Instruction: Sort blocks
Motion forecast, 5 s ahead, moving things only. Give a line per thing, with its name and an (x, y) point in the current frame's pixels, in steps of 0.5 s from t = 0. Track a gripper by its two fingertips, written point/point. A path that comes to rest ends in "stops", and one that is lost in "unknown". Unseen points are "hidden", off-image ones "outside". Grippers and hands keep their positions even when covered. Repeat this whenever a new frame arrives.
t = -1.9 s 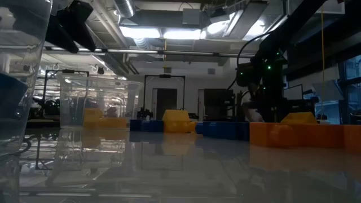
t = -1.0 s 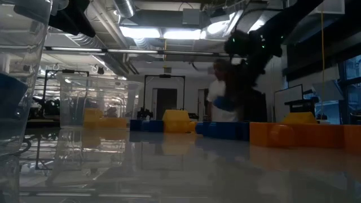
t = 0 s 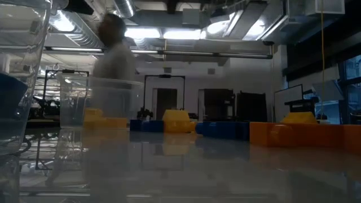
robot's left gripper: (92, 12)/(79, 5) (93, 9)/(80, 1) (93, 9)/(80, 1) (93, 9)/(80, 1) (92, 10)/(80, 0) (92, 10)/outside (114, 21)/(106, 11) (153, 63)/(151, 57) (176, 84)/(178, 79) (176, 104)/(179, 103) (167, 114)/(171, 114)
robot's right gripper: outside outside outside outside outside outside (179, 22)/(175, 23) (232, 29)/(226, 24) (242, 38)/(235, 32) (265, 72)/(255, 65) (265, 89)/(255, 81)

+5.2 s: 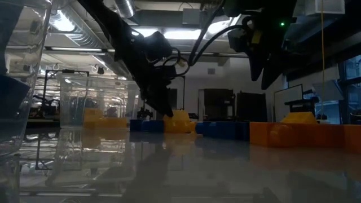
yellow block: (177, 121) (172, 119) (168, 118) (167, 82) (137, 57) (116, 73) (112, 111) stops
yellow block: (299, 123) (299, 123) (299, 123) (299, 123) (299, 123) (299, 123) (299, 123) (301, 123) (303, 123) (305, 123) (273, 104)
blue block: (152, 126) (133, 125) (105, 125) stops
yellow block: (94, 118) (94, 118) (94, 118) (94, 118) (94, 118) (92, 118) (84, 118) stops
robot's left gripper: (167, 115)/(171, 116) (164, 122)/(165, 123) (163, 122)/(163, 122) (167, 83)/(167, 83) (133, 61)/(133, 61) (113, 75)/(114, 76) (109, 77)/(112, 78) stops
robot's right gripper: (263, 89)/(254, 81) (263, 89)/(254, 81) (263, 89)/(254, 81) (274, 82)/(266, 76) (269, 79)/(267, 73) (279, 95)/(278, 90) (292, 108)/(290, 102) (288, 108)/(288, 102) (286, 108)/(286, 102) (297, 125)/(296, 117) (299, 124)/(299, 122)

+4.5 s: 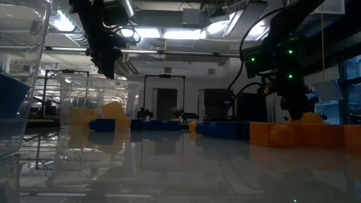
yellow block: (305, 123) (271, 103) (236, 82) (200, 64) (158, 52) (130, 49) (125, 57) (126, 58) (129, 61) stops
robot's left gripper: (109, 77)/(112, 78) (109, 75)/(113, 77) (111, 51)/(115, 49) (100, 41)/(101, 37) (98, 48)/(99, 44) (95, 56)/(96, 52) (94, 62)/(94, 58) (93, 62)/(94, 58) (88, 34)/(82, 23) (74, 19)/(64, 4) (113, 19)/(112, 13)
robot's right gripper: (298, 125)/(296, 117) (299, 123)/(299, 123) (273, 108)/(273, 107) (190, 52)/(190, 53) (152, 41)/(153, 41) (132, 48)/(133, 49) (130, 57)/(131, 58) (131, 57)/(132, 58) (129, 55)/(134, 58) stops

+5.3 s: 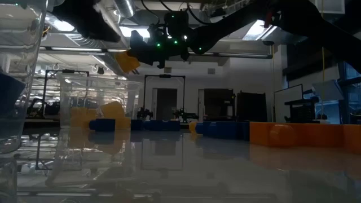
yellow block: (127, 61) (126, 61) (109, 105) (103, 114) (98, 117) stops
robot's left gripper: (119, 40)/(120, 39) (125, 56)/(127, 56) (116, 59)/(119, 60) (107, 43)/(108, 39) outside outside (4, 16)/outside (66, 67)/(56, 57) (84, 73)/(78, 66) (99, 85)/(95, 81) (107, 102)/(102, 101)
robot's right gripper: (128, 54)/(133, 57) (126, 53)/(132, 57) (122, 51)/(126, 56) (122, 42)/(126, 47) (122, 3)/(123, 9) outside outside outside outside outside (156, 31)/(155, 32)

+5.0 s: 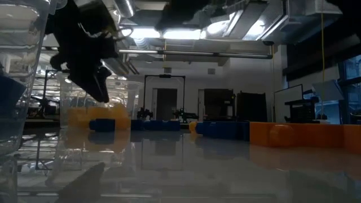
blue block: (103, 125) (103, 125) (103, 125) (103, 119) (106, 88) (109, 57) hidden hidden hidden (6, 34) (17, 28)
clear plastic bin with blue blocks: (17, 76) (17, 76) (17, 76) (17, 76) (17, 76) (17, 76) (17, 76) (18, 76) (20, 76) (23, 77) (28, 78)
robot's left gripper: (107, 102)/(102, 101) (108, 113)/(104, 116) (108, 113)/(105, 116) (113, 118)/(108, 123) (110, 127)/(107, 132) (115, 92)/(115, 91) outside outside outside outside outside
robot's right gripper: (156, 31)/(155, 32) (192, 44)/(191, 44) (192, 44)/(192, 44) (192, 44)/(192, 44) (192, 44)/(192, 44) (191, 43)/(190, 43) (189, 43)/(189, 43) (187, 42)/(186, 42) stops

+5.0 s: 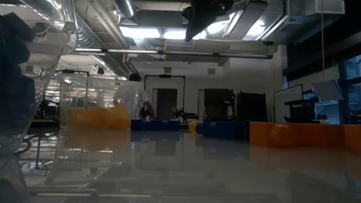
blue block: (17, 28) (5, 42) hidden hidden hidden hidden hidden hidden hidden hidden hidden
clear plastic bin with blue blocks: (28, 78) (22, 77) (19, 76) (19, 76) (19, 76) (20, 75) (20, 75) hidden hidden hidden hidden
robot's right gripper: (186, 41)/(186, 42) (186, 41)/(186, 42) (186, 41)/(186, 42) (187, 41)/(186, 42) (186, 41)/(186, 42) (186, 42)/(186, 42) (186, 41)/(186, 42) (187, 42)/(186, 42) (187, 42)/(186, 42) (189, 46)/(189, 46) (201, 93)/(201, 93)

